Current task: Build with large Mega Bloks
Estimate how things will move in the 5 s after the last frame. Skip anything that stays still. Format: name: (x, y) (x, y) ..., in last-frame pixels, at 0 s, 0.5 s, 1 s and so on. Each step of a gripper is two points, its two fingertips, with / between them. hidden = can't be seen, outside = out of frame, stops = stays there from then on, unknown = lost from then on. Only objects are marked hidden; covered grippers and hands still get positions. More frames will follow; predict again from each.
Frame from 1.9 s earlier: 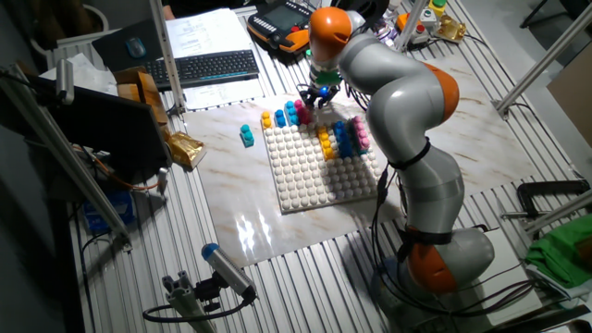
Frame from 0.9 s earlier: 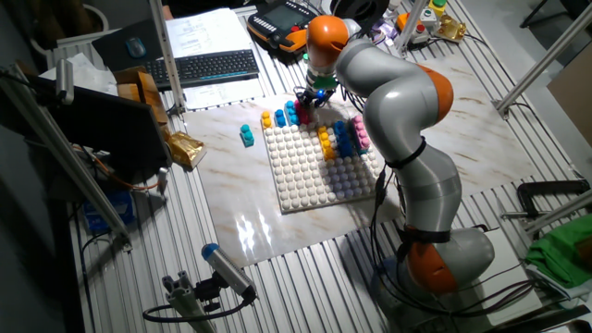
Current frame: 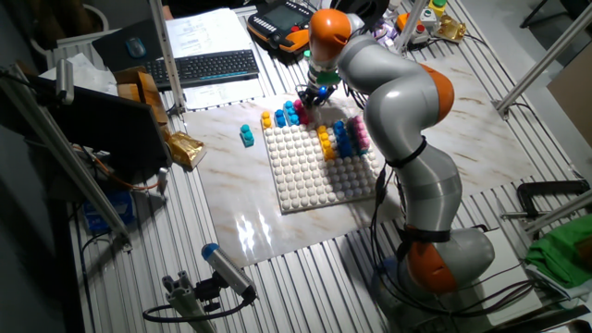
white block: (314, 112) (316, 110) (319, 112) (323, 115) (323, 116) (323, 117) (333, 118) (343, 128) (344, 133) (346, 137) (346, 139)
gripper: (309, 111)/(318, 109) (312, 108)/(321, 106) (315, 111)/(324, 109) (318, 113)/(327, 111) (319, 114)/(328, 112) (318, 115)/(327, 113) (328, 116)/(338, 114) (338, 125)/(348, 123) (339, 130)/(349, 128) (340, 134)/(350, 133) (341, 136)/(351, 134)

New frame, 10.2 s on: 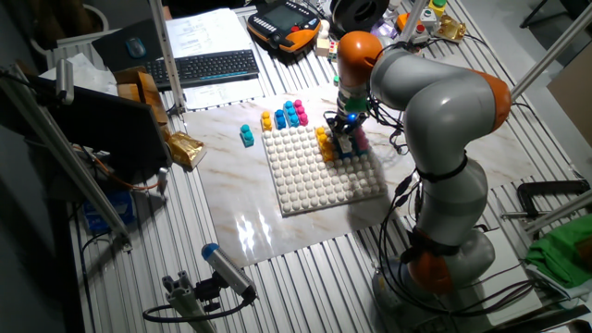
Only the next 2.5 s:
gripper: (339, 140)/(349, 138) (336, 137)/(348, 134) (334, 133)/(347, 131) (330, 129)/(349, 126) (331, 122)/(346, 120) (333, 120)/(344, 118)

